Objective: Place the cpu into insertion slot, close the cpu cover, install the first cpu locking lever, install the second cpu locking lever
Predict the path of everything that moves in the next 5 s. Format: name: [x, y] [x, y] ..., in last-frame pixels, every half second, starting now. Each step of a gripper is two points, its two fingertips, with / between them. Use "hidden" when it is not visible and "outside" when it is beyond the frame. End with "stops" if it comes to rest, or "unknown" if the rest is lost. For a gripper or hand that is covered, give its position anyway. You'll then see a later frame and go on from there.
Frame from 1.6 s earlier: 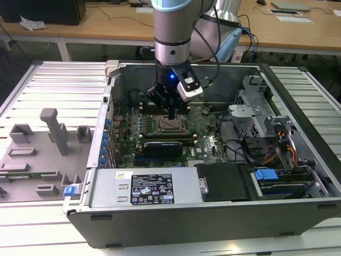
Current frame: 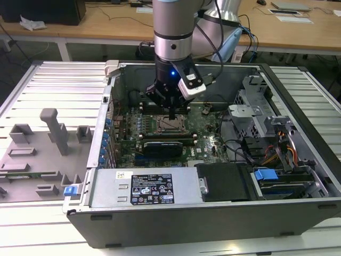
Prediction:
gripper: [172, 118]/[172, 118] [172, 122]/[171, 122] [170, 125]/[170, 125] [168, 128]/[168, 128] [165, 130]/[165, 130] [164, 131]/[163, 131] [163, 132]/[163, 132] [162, 132]/[161, 132] [160, 132]/[160, 132] stops

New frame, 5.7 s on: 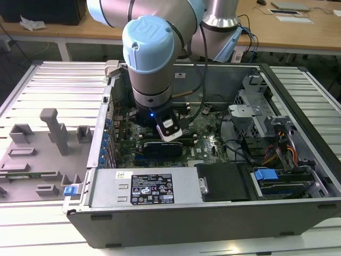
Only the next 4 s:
gripper: [156, 132]/[156, 132] [156, 131]/[156, 131] [156, 131]/[156, 131] [156, 131]/[156, 131] [157, 127]/[157, 127] [158, 127]/[158, 127] [170, 127]/[170, 127] [171, 124]/[171, 124] [171, 122]/[171, 122]

